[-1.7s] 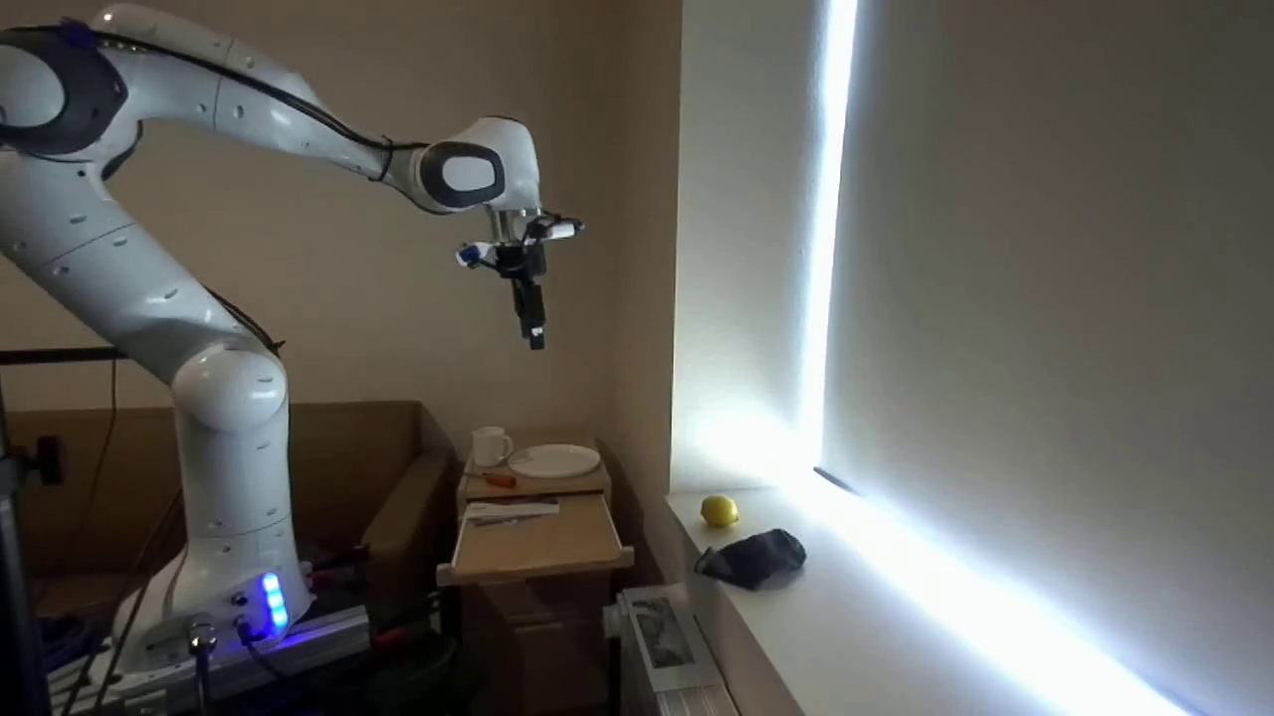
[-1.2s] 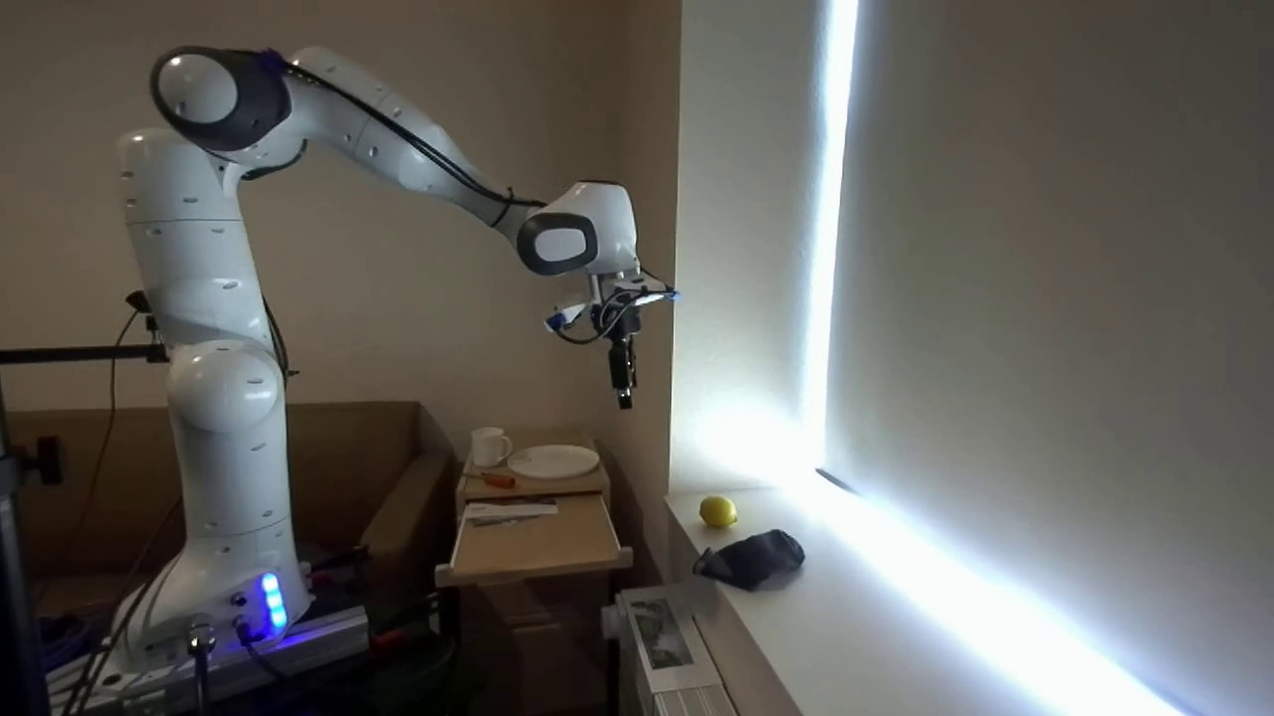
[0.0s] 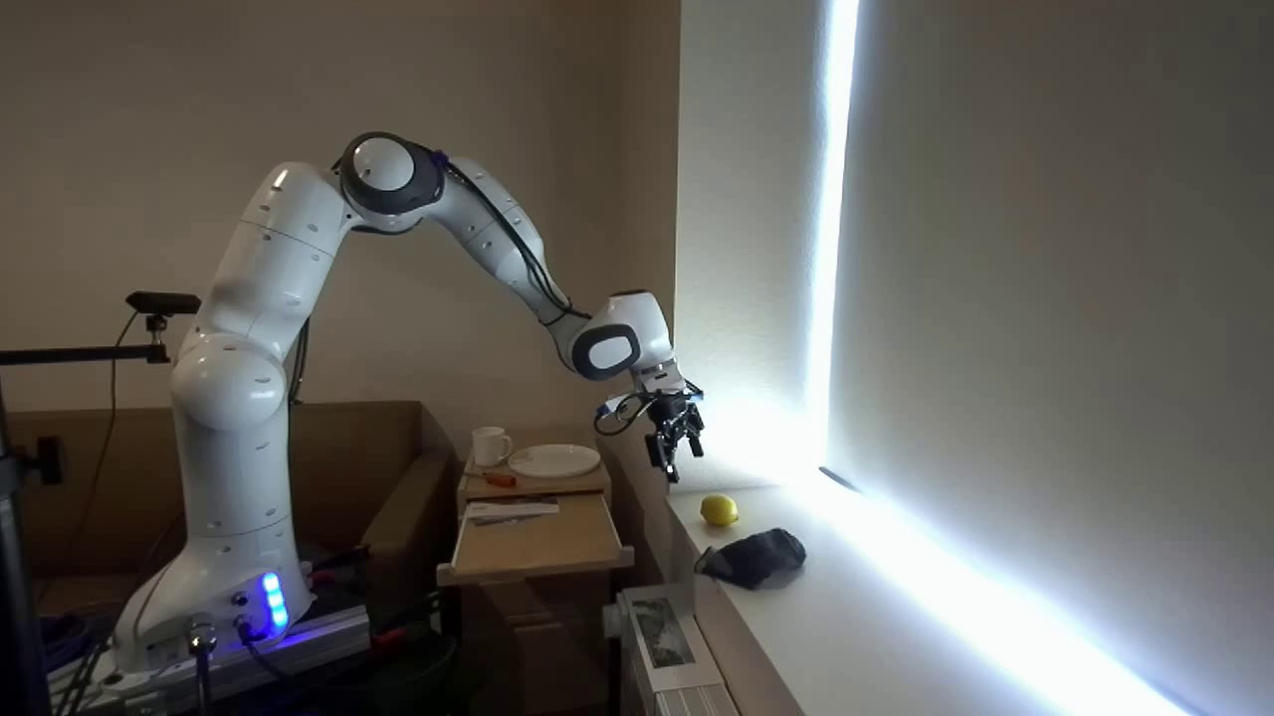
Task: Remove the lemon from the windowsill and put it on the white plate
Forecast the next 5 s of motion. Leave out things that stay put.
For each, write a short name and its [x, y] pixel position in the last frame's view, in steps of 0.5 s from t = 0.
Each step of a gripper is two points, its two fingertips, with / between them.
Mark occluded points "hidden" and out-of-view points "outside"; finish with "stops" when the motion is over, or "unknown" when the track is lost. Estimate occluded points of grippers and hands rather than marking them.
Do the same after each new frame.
yellow lemon: [719, 511] [719, 511] [719, 511] [719, 511] [719, 511] [718, 511] [716, 512] [701, 504] [660, 476] [617, 458] [547, 461]
gripper: [677, 481]/[698, 457] [675, 471]/[700, 445] [716, 487]/[744, 459] [717, 498]/[745, 472] [712, 509]/[743, 486] [701, 520]/[730, 497] [706, 520]/[728, 503] [689, 520]/[711, 507] [636, 486]/[652, 475] [610, 465]/[626, 452] [528, 477]/[538, 467]

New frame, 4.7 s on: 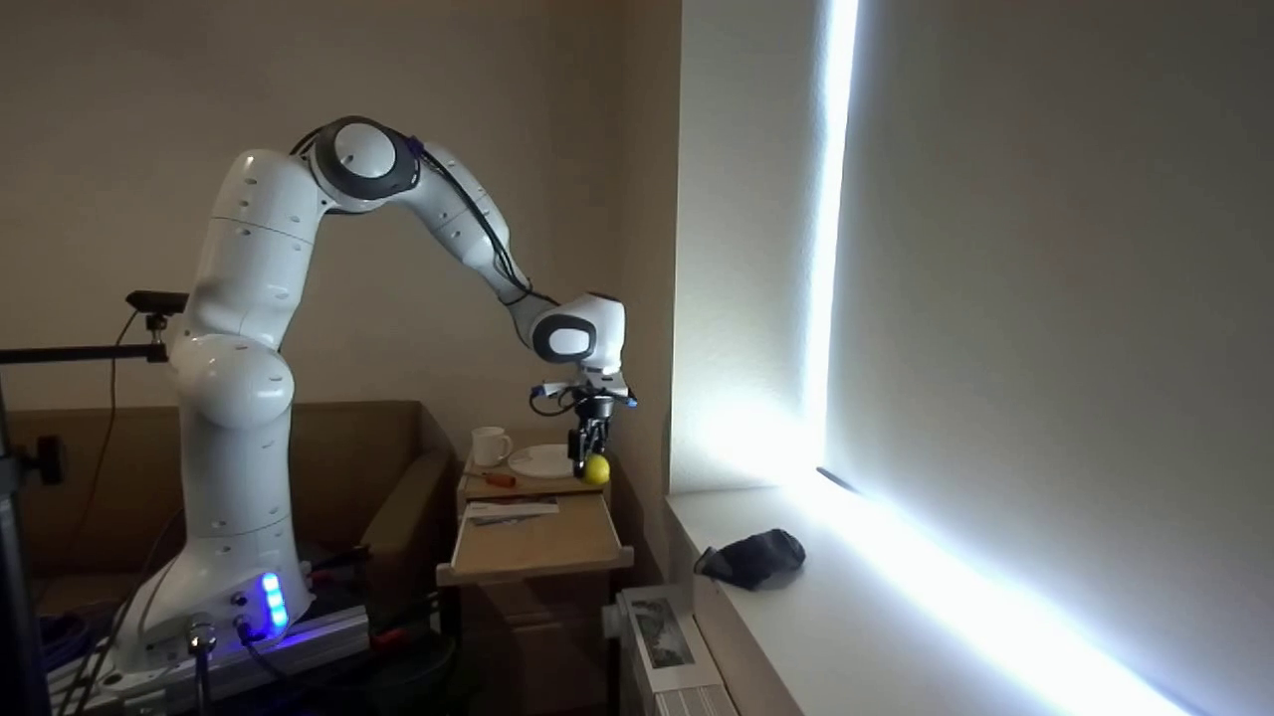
yellow lemon: [595, 469] [511, 455] [502, 447] [526, 421] [534, 425] [555, 434] [556, 442] [553, 450] stops
gripper: [581, 477]/[594, 466] [497, 460]/[504, 449] [493, 455]/[500, 444] [518, 431]/[529, 416] [522, 432]/[533, 418] [549, 446]/[563, 430] [551, 448]/[565, 432] [536, 457]/[552, 443] [540, 463]/[557, 450] [537, 465]/[561, 448] [534, 451]/[562, 440]

